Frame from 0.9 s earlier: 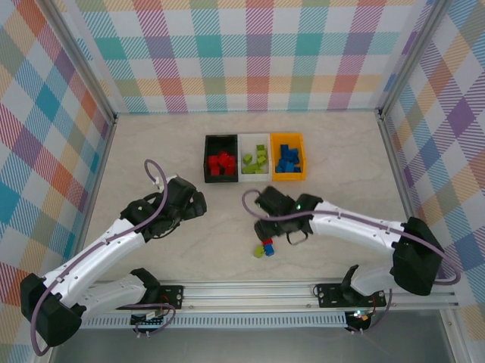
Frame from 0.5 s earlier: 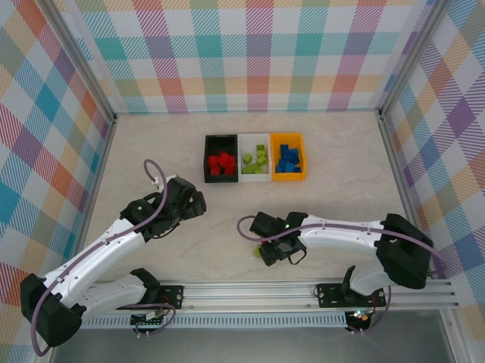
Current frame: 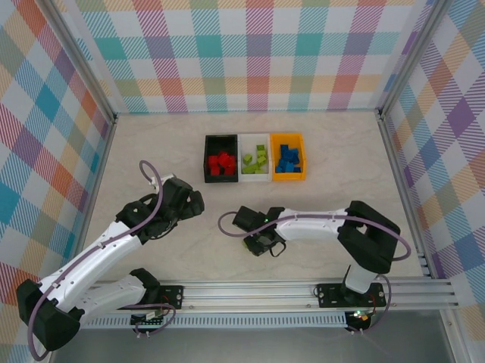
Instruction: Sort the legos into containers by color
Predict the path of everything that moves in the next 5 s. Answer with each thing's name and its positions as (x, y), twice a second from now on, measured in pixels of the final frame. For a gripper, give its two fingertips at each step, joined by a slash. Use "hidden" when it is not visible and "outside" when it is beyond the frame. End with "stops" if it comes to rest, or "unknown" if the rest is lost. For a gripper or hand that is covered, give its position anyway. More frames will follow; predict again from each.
green lego brick: (247, 242) (233, 230) (233, 230) (233, 230) (233, 230) hidden hidden (255, 163) (255, 163) hidden hidden
robot's left gripper: (166, 207)/(194, 199) (168, 208)/(197, 200) (195, 218)/(223, 217) (206, 222)/(233, 224) (225, 226)/(239, 229) (235, 210)/(240, 211) (245, 151)/(250, 151) (235, 150)/(260, 147) (179, 186)/(208, 178) (164, 202)/(192, 192) (154, 203)/(183, 192)
robot's right gripper: (256, 247)/(261, 243) (245, 220)/(250, 217) (284, 159)/(290, 159) (278, 146)/(294, 149) (286, 156)/(303, 159) (291, 161)/(309, 165) (294, 178)/(311, 182) (257, 212)/(274, 207) (239, 218)/(254, 211) (239, 222)/(247, 217) (208, 151)/(217, 148)

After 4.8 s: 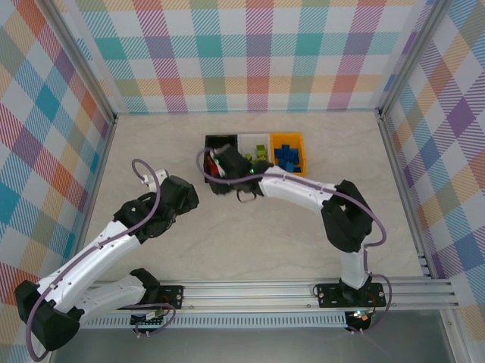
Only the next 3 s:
robot's left gripper: (158, 203)/(187, 192) (140, 200)/(169, 185) (127, 183)/(154, 170) (139, 183)/(165, 176) (147, 186)/(172, 181) stops
robot's right gripper: (216, 184)/(224, 180) (211, 144)/(227, 140) (227, 129)/(254, 124) (301, 167)/(330, 169) (328, 182)/(355, 184) (322, 175)/(347, 176) (321, 175)/(347, 176)

